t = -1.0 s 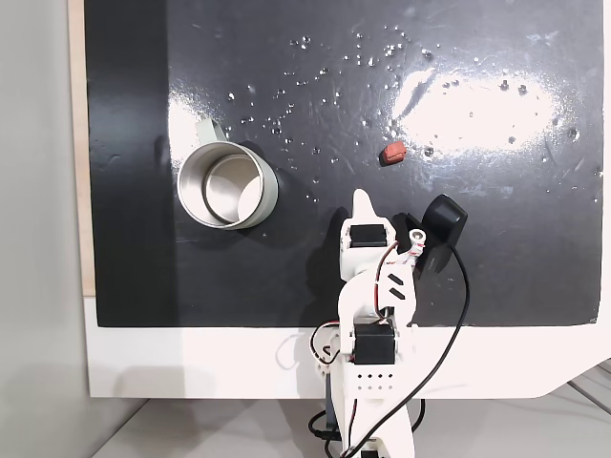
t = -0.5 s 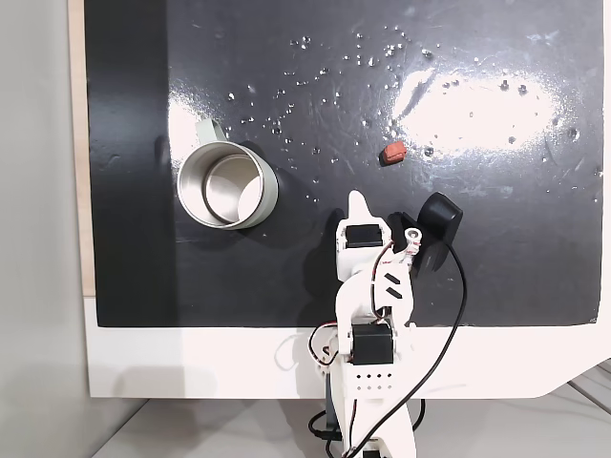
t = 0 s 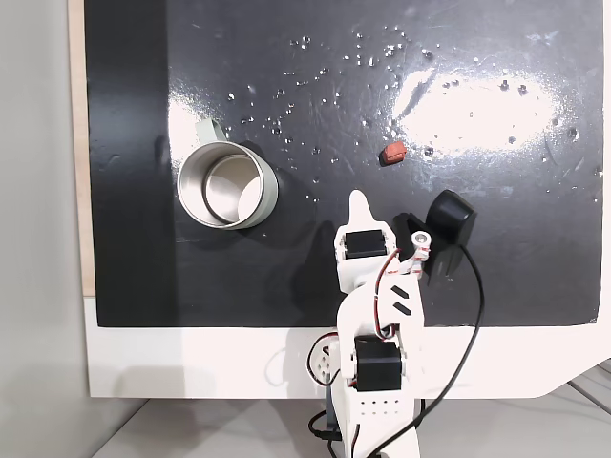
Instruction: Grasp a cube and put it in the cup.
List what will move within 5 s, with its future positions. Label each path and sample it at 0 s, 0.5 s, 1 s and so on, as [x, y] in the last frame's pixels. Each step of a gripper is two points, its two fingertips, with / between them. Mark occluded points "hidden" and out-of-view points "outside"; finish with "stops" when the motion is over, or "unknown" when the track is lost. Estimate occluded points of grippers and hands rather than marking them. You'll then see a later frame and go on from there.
gripper: [362, 191]/[362, 191] [408, 171]/[408, 171] [417, 148]/[417, 148] [399, 151]/[399, 151] [393, 159]/[393, 158] [405, 165]/[394, 128] [402, 165]/[391, 131] [402, 167]/[392, 138] [407, 166]/[400, 140] [400, 162]/[396, 149] [403, 162]/[401, 154]

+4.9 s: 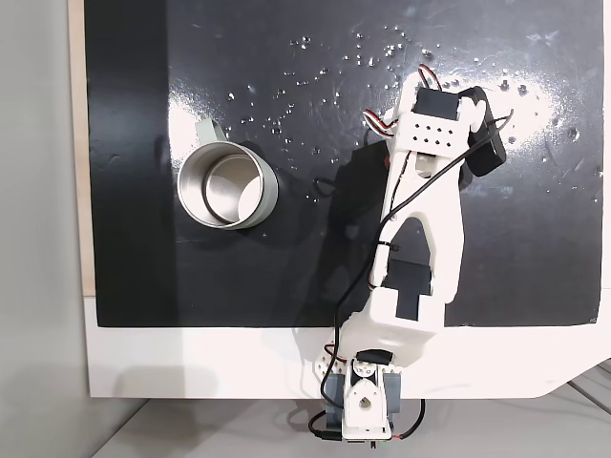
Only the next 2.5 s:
gripper: [401, 163]/[399, 155] [405, 135]/[404, 124] [361, 126]/[358, 115] [240, 164]/[233, 155] [229, 188]/[222, 181] [230, 192]/[201, 162]

